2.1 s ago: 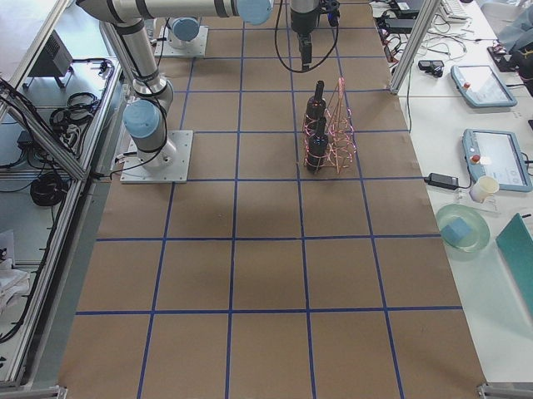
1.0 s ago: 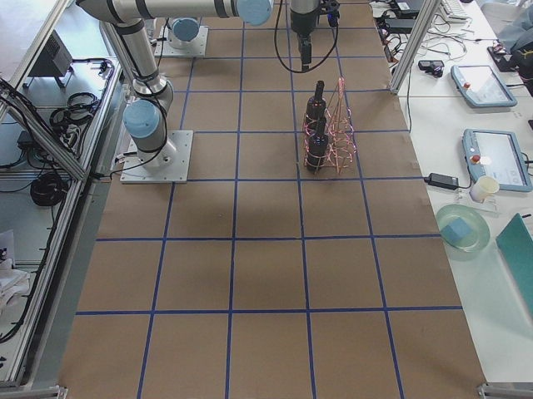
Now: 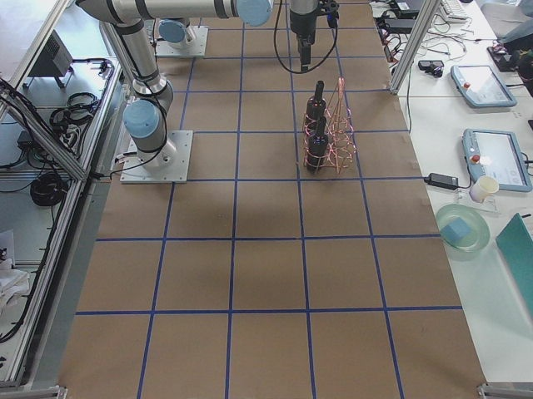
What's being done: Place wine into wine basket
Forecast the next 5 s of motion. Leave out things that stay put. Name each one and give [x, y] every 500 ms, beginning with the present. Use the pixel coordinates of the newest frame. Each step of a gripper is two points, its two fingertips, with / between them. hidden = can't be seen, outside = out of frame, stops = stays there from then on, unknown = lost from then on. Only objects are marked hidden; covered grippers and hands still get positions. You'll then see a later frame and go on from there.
dark wine bottle: [309, 24] [297, 36] [287, 46] [281, 53] [276, 57] [274, 59] [273, 61] stops
robot's left gripper: outside [295, 10]/[297, 12] [286, 21]/[288, 24] [280, 30]/[282, 33] [277, 34]/[278, 38] [276, 36]/[278, 40] [276, 38]/[277, 42] [275, 31]/[279, 40] [289, 7]/[294, 15] outside outside
robot's right gripper: [302, 53]/[305, 71] [302, 53]/[305, 71] [302, 53]/[305, 71] [302, 53]/[305, 71] [302, 53]/[305, 71] [302, 53]/[305, 71] [302, 53]/[305, 71] [302, 53]/[305, 71] [302, 53]/[305, 71] [303, 55]/[306, 72] [301, 39]/[301, 54]

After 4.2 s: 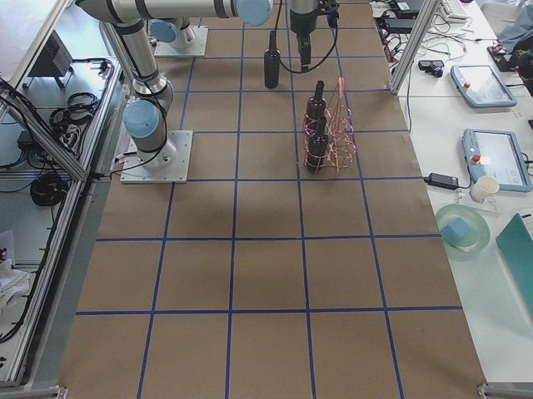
dark wine bottle: [272, 63] [272, 63] [272, 63] [272, 63] [272, 63] [272, 63] [272, 63] [272, 65] [274, 72] [276, 79] [288, 86]
robot's left gripper: outside/[298, 6] outside outside outside outside outside outside outside outside outside outside
robot's right gripper: [302, 53]/[305, 71] [305, 53]/[307, 70] [297, 28]/[296, 43] [280, 14]/[275, 27] [275, 25]/[271, 37] [272, 33]/[268, 45] [272, 37]/[269, 46] [272, 40]/[271, 45] [275, 36]/[274, 41] [278, 50]/[278, 55] [284, 70]/[286, 76]

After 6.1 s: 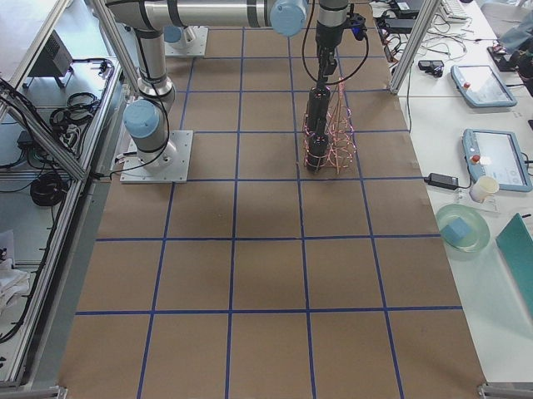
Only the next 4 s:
dark wine bottle: [320, 101] [320, 106] [321, 111] [321, 121] [321, 126] stops
robot's right gripper: [322, 74]/[324, 80] [322, 79]/[324, 85] [322, 85]/[325, 91] [322, 97]/[325, 103] [322, 99]/[325, 105] [320, 81]/[327, 97] [301, 60]/[304, 77] [286, 55]/[287, 72] [288, 54]/[289, 70]

